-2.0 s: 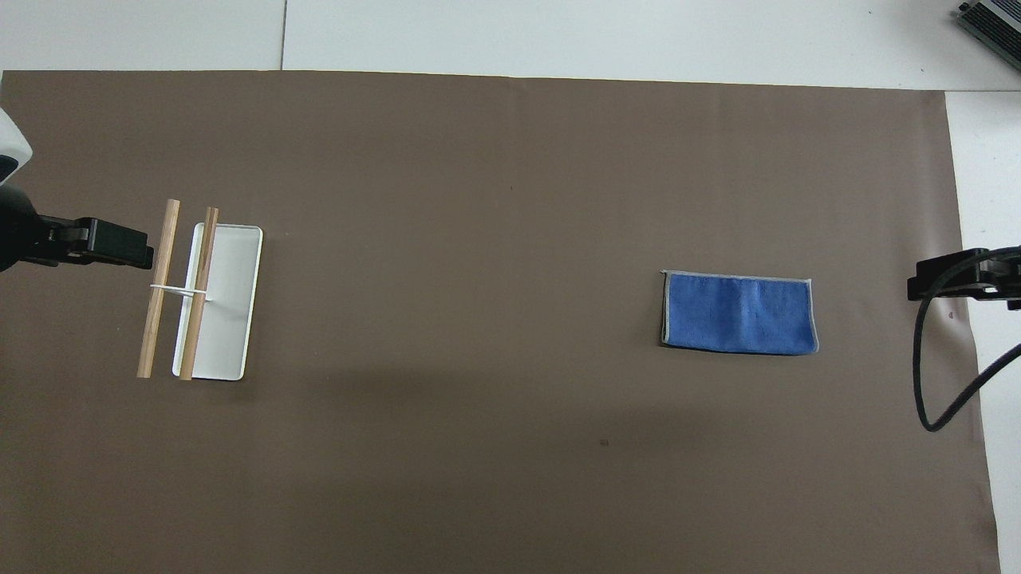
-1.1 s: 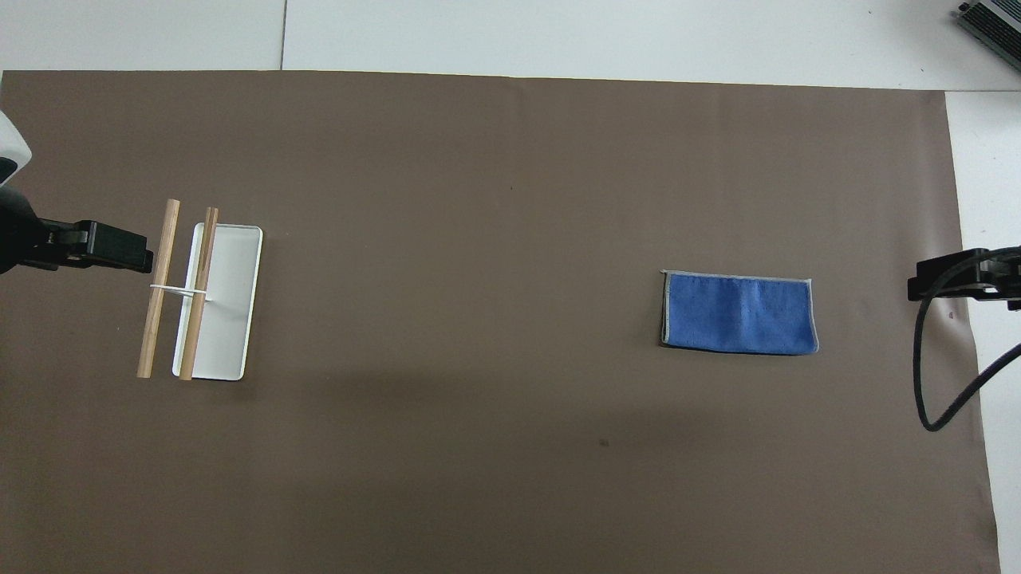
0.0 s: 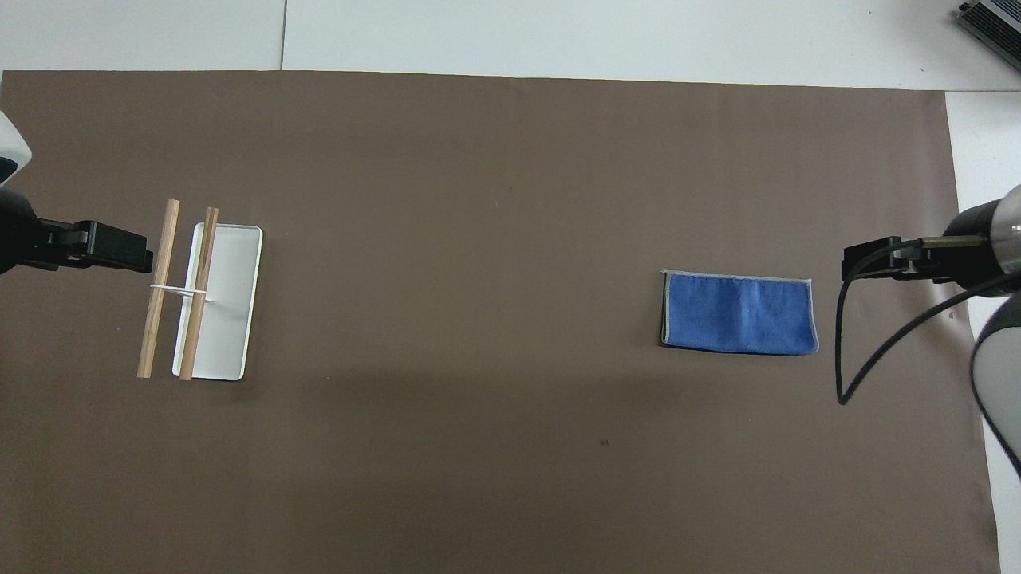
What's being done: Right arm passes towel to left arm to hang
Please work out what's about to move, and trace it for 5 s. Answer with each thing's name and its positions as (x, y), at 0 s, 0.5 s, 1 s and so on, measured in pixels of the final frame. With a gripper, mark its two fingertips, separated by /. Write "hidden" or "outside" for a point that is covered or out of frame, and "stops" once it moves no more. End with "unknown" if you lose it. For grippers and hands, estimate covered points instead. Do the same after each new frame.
blue towel: (739, 312) (739, 312) (739, 312) (739, 312) (739, 312) (739, 312) (740, 311) (729, 300) (689, 290) (595, 304) (506, 327)
robot's left gripper: (143, 261)/(55, 259) (143, 261)/(55, 259) (143, 261)/(55, 259) (143, 261)/(55, 259) (143, 261)/(55, 259) (143, 261)/(55, 259) (143, 261)/(55, 259) (143, 261)/(55, 259) (143, 261)/(55, 259) (155, 257)/(67, 262) (256, 233)/(186, 271)
robot's right gripper: (932, 270)/(846, 268) (826, 284)/(759, 285) (787, 305)/(728, 306) (766, 309)/(710, 311) (759, 315)/(705, 317) (754, 315)/(709, 317) (732, 313)/(729, 313) (737, 303)/(734, 303) (700, 293)/(698, 293) (604, 310)/(601, 310) (522, 332)/(519, 332)

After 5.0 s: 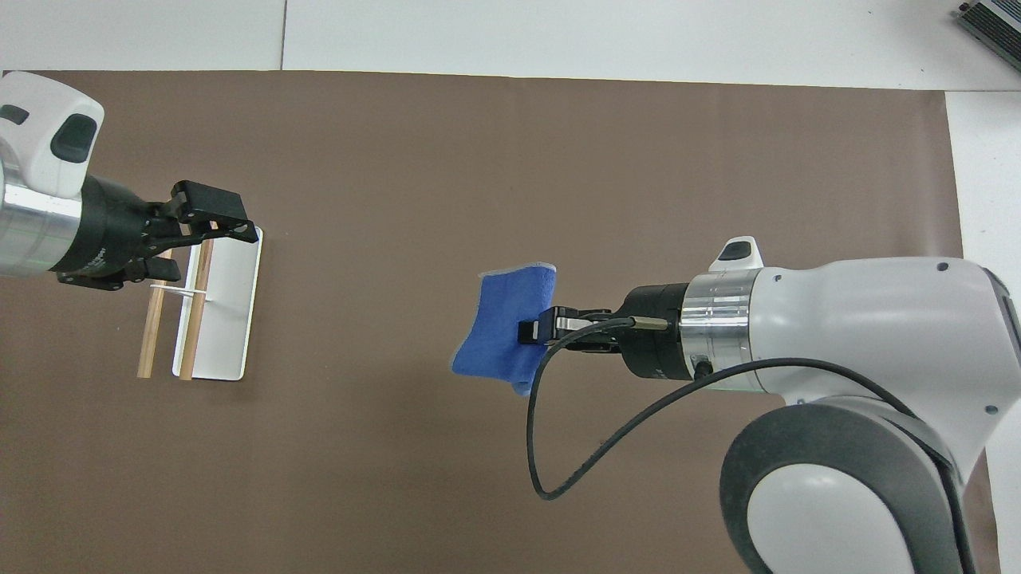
blue towel: (507, 327) (474, 320) (472, 306) (467, 301) (466, 298) (469, 297) (473, 294) (475, 293) (467, 295) (424, 278) (359, 252)
robot's left gripper: (251, 232)/(180, 269) (337, 239)/(293, 308) (400, 257)/(375, 337) (438, 295)/(422, 374) (438, 267)/(435, 349) (440, 246)/(446, 316) (453, 258)/(456, 297) (454, 274)/(454, 276) (451, 267)/(451, 269) (412, 241)/(412, 243) (340, 208)/(341, 210)
robot's right gripper: (524, 333)/(521, 332) (493, 325)/(491, 324) (491, 313)/(489, 313) (481, 305)/(479, 304) (480, 304)/(479, 303) (480, 304)/(479, 303) (481, 303)/(480, 302) (482, 300)/(481, 299) (513, 305)/(485, 288) (623, 279)/(572, 268) (721, 270)/(651, 265)

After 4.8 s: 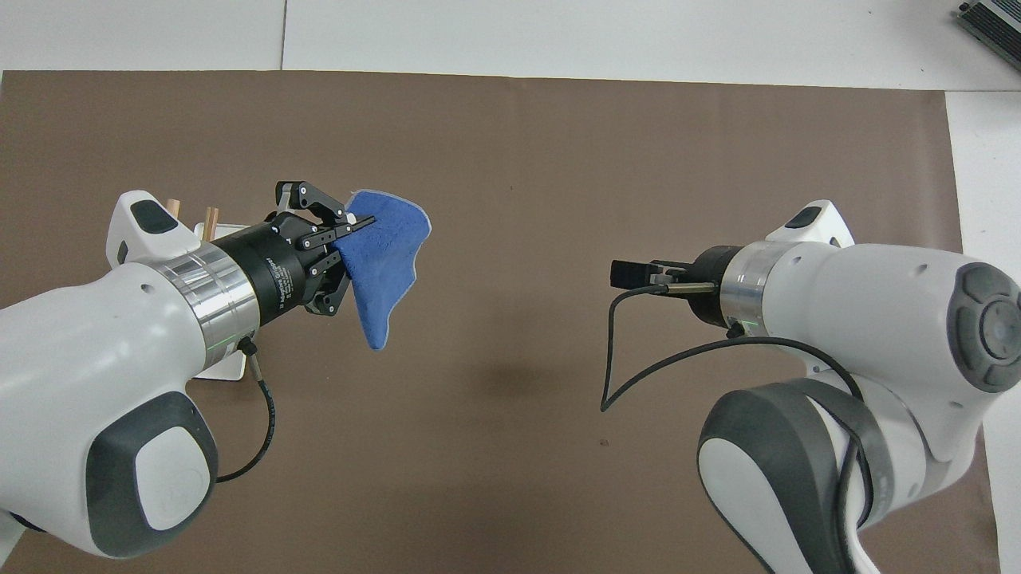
blue towel: (383, 258) (308, 241) (252, 243) (205, 248) (181, 260) (168, 272) (163, 277) (169, 275) (180, 274) (198, 274) (198, 274)
robot's left gripper: (365, 217)/(365, 219) (283, 195)/(283, 197) (213, 196)/(214, 198) (162, 208)/(164, 210) (121, 220)/(122, 221) (106, 241)/(107, 243) (78, 254)/(80, 255) (84, 261)/(88, 264) (34, 243)/(78, 290) outside/(28, 304) (121, 206)/(109, 280)
robot's right gripper: (685, 274)/(619, 269) (812, 269)/(733, 263) (939, 281)/(846, 269) (977, 284)/(882, 269) (981, 279)/(887, 267) (989, 270)/(893, 261) (1002, 271)/(906, 262) (999, 272)/(904, 263) stops

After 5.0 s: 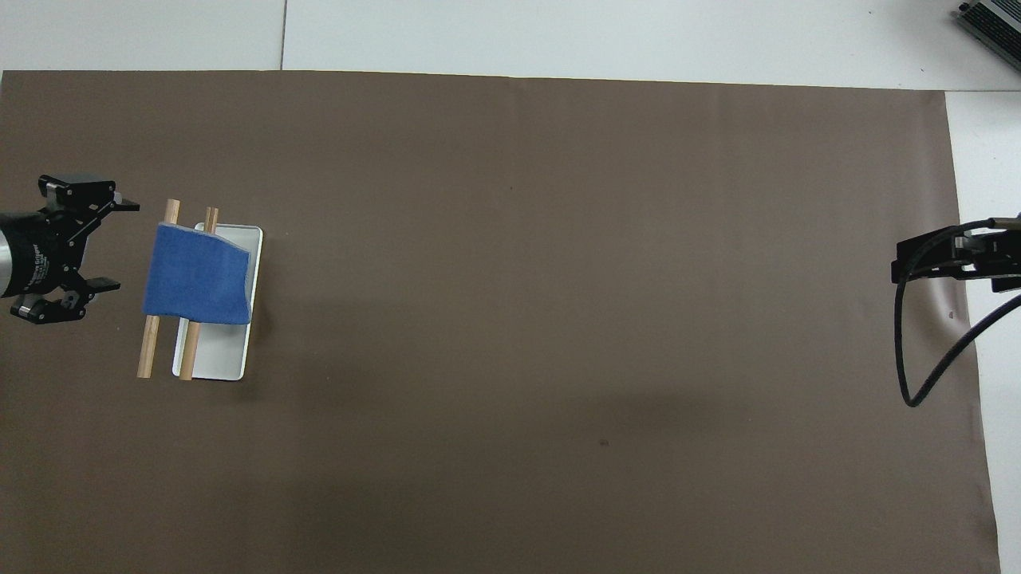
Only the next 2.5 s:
robot's left gripper: (130, 205)/(111, 277) (159, 214)/(86, 241) (175, 221)/(86, 219) (167, 272)/(78, 258) (130, 298)/(36, 283) (112, 298)/(20, 287)

